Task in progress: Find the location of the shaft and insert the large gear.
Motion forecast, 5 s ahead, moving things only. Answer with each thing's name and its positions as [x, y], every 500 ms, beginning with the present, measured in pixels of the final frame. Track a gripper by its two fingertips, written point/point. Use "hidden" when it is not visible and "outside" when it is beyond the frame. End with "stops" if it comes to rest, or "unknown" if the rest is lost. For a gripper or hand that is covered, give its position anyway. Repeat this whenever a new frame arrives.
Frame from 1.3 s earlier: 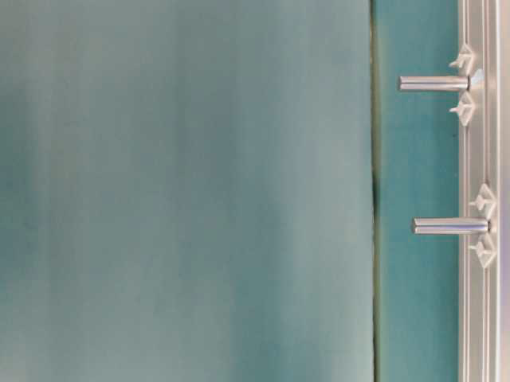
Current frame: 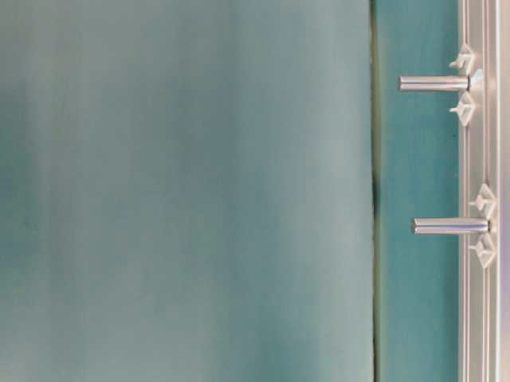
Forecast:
robot's left gripper: outside outside outside outside [432, 351]/[434, 353] [486, 324]/[489, 325] outside outside outside outside [508, 261]/outside

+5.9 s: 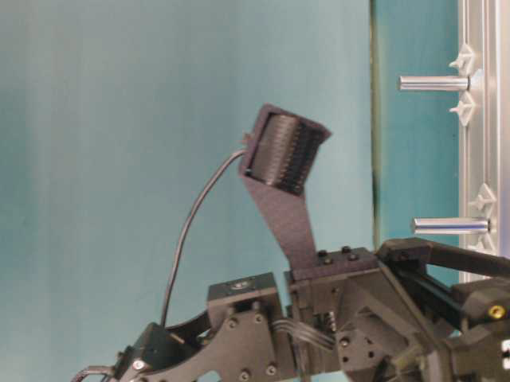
large blue gear: hidden hidden hidden hidden hidden hidden hidden [427, 212] [338, 169] [314, 135] [318, 100]
robot's left gripper: outside outside outside outside outside outside [475, 225]/outside [362, 183]/[395, 199] [290, 152]/[308, 162] [274, 126]/[291, 135] [275, 90]/[293, 94]

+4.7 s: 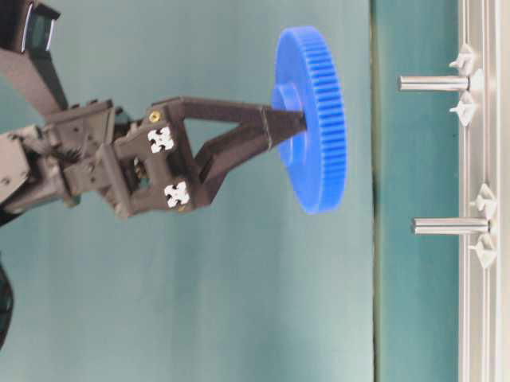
large blue gear: [311, 120] [324, 83] [352, 59] [374, 69] [389, 76] [396, 81] stops
robot's left gripper: [270, 108]/[286, 114] [280, 75]/[300, 78] [311, 52]/[335, 52] [333, 61]/[358, 62] [351, 71]/[379, 72] [365, 76]/[394, 78] [358, 90]/[385, 94] [354, 88]/[381, 91] [353, 85]/[379, 90] [353, 85]/[379, 88] [352, 82]/[380, 86]

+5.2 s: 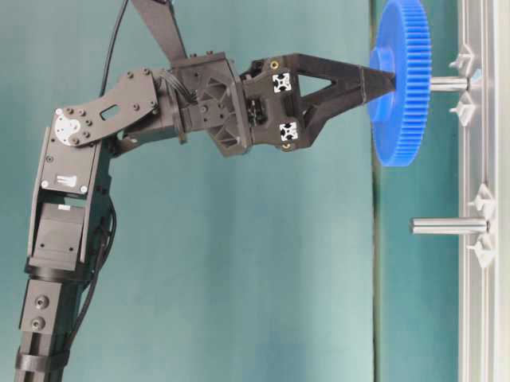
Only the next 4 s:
large blue gear: [401, 80] [452, 81] stops
robot's left gripper: [353, 82]/[381, 85] [332, 74]/[359, 73] [331, 73]/[359, 71] [328, 70]/[355, 68] [324, 65]/[351, 59] [322, 62]/[349, 55] [301, 61]/[325, 53] [275, 60]/[294, 51] [276, 63]/[294, 55]

